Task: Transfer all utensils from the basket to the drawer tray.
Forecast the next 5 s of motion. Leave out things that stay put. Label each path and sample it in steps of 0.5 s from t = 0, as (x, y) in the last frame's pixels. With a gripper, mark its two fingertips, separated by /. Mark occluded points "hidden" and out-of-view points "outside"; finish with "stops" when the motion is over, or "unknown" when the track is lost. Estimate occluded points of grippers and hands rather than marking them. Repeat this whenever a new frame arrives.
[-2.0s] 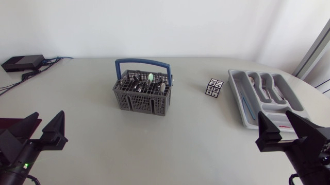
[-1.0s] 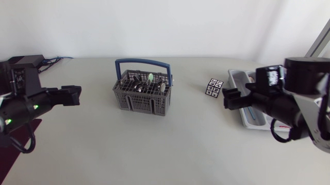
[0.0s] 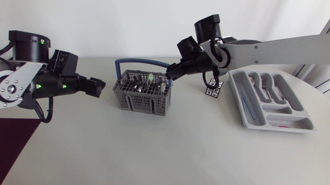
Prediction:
gray cutlery basket with blue handle: (143, 90) (149, 97) (153, 102) (155, 106) (157, 109) stops
white plastic spoon: (162, 96) (169, 103) (174, 109) (177, 113) (180, 116) (180, 114) (181, 112) (181, 112) (181, 112) (181, 112) (182, 108)
metal spoon: (157, 94) (165, 101) (170, 106) (173, 110) (175, 113) (176, 112) stops
metal spoon: (160, 92) (167, 100) (173, 105) (176, 110) (178, 113) (179, 112) stops
metal spoon: (139, 95) (145, 102) (150, 109) (152, 113) (154, 116) (156, 115) stops
robot's left gripper: (87, 78)/(107, 84) (88, 75)/(108, 82) (93, 79)/(113, 87) (97, 83)/(115, 94) (102, 98)/(115, 106) (117, 104)/(125, 110) (118, 104)/(126, 111) (108, 94)/(120, 103) (111, 93)/(124, 103) stops
robot's right gripper: (166, 73)/(176, 68) (168, 75)/(171, 74) (182, 92)/(186, 89) (195, 97)/(210, 89) (199, 116)/(209, 110) (192, 117)/(196, 115) (191, 110)/(194, 108) (187, 99)/(195, 96) (182, 105)/(187, 104) (182, 107)/(184, 106) (181, 104)/(181, 104)

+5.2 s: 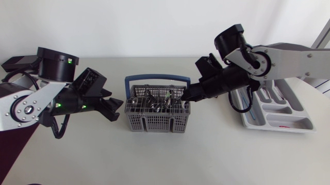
white plastic spoon: (183, 106) (184, 96) (195, 90) (248, 98) (279, 109) (290, 121) (286, 125) hidden hidden hidden hidden
robot's left gripper: (112, 93)/(124, 103) (113, 94)/(125, 103) (113, 94)/(126, 104) (114, 94)/(127, 104) (115, 95)/(127, 105) (117, 96)/(129, 106) (120, 97)/(132, 108) (138, 86)/(150, 99) (174, 85)/(183, 95) (174, 92)/(181, 100) (177, 93)/(183, 101)
robot's right gripper: (181, 100)/(182, 100) (184, 88)/(185, 88) (198, 82)/(198, 82) (251, 86)/(251, 86) (281, 103)/(282, 102) (282, 116)/(284, 116) (274, 112)/(291, 108) (243, 109)/(260, 101) (236, 118)/(252, 108) (234, 122)/(250, 113) (234, 122)/(249, 113)

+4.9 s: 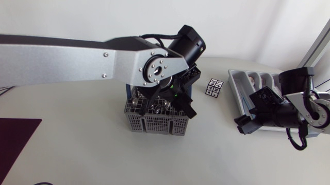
robot's left gripper: (177, 94)/(183, 101) (176, 96)/(181, 103) (179, 97)/(182, 101) (180, 99)/(180, 100) (180, 100)/(180, 100) (179, 99)/(179, 99) (180, 90)/(180, 90) (179, 81)/(179, 81) (175, 79)/(175, 79) (174, 71)/(174, 71) (187, 74)/(187, 74)
robot's right gripper: (234, 122)/(249, 113) (233, 126)/(249, 117) (233, 126)/(249, 117) (233, 126)/(249, 117) (233, 127)/(249, 118) (234, 128)/(249, 119) (232, 128)/(247, 119) (214, 126)/(229, 114) (195, 123)/(210, 109) (190, 119)/(206, 105) (190, 112)/(207, 96)

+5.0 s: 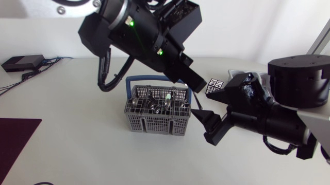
metal spoon: (193, 94) (195, 103) (196, 107) (203, 110) (220, 117) (252, 114) (274, 115) (282, 121) (284, 124) stops
robot's left gripper: (187, 74)/(187, 74) (190, 85)/(191, 85) (190, 86)/(190, 86) (187, 73)/(197, 79) (176, 45)/(196, 56) (173, 75)/(188, 89) (174, 85)/(188, 100) (175, 84)/(188, 100) (177, 87)/(189, 102) (178, 93)/(187, 105) (182, 97)/(187, 104)
robot's right gripper: (190, 112)/(207, 96) (190, 107)/(199, 98) (192, 103)/(193, 103) (191, 108)/(191, 108) (213, 117)/(213, 117) (243, 122)/(243, 122) (269, 117)/(269, 117) (282, 119)/(282, 118) (285, 120)/(285, 115) (278, 117)/(280, 107) (269, 120)/(272, 107)

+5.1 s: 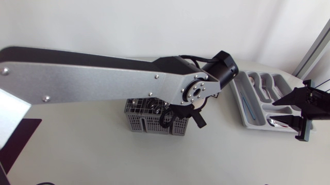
metal spoon: hidden hidden hidden hidden (189, 84) (190, 85) (192, 87) (195, 94) (216, 111) (258, 121) (291, 114)
robot's left gripper: (182, 97)/(186, 104) (183, 100)/(184, 101) (184, 95)/(184, 95) (185, 84)/(185, 84) (185, 65)/(186, 66) (186, 67)/(186, 67) (186, 71)/(186, 71) (180, 65)/(191, 70) (163, 43)/(186, 51) (137, 58)/(157, 68) (130, 75)/(149, 87)
robot's right gripper: (268, 119)/(271, 106) (255, 124)/(258, 110) (227, 122)/(231, 107) (206, 118)/(211, 103) (199, 112)/(207, 97) (192, 94)/(202, 81) (186, 83)/(188, 80) (185, 86)/(185, 85) (207, 109)/(207, 108) (254, 122)/(254, 122) (283, 116)/(283, 115)

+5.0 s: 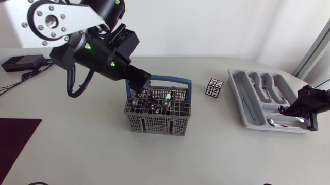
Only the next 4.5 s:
metal spoon: (291, 114) (289, 117) (288, 120) (287, 123) hidden hidden hidden hidden hidden (287, 123)
metal spoon: (157, 116) hidden hidden hidden hidden hidden hidden hidden (163, 85) (185, 89)
robot's left gripper: (130, 75)/(149, 87) (128, 83)/(146, 95) (136, 89)/(153, 104) (147, 92)/(159, 106) (150, 98)/(160, 109) (157, 100)/(159, 103) (157, 97)/(157, 97) (155, 82)/(155, 82) (157, 65)/(157, 65) (177, 70)/(177, 70)
robot's right gripper: (283, 116)/(283, 115) (281, 126)/(281, 121) (279, 123)/(280, 112) (248, 132)/(250, 118) (223, 134)/(226, 120) (216, 135)/(219, 120) (213, 139)/(216, 124) (211, 141)/(213, 125) (207, 124)/(213, 107) (190, 103)/(200, 87)

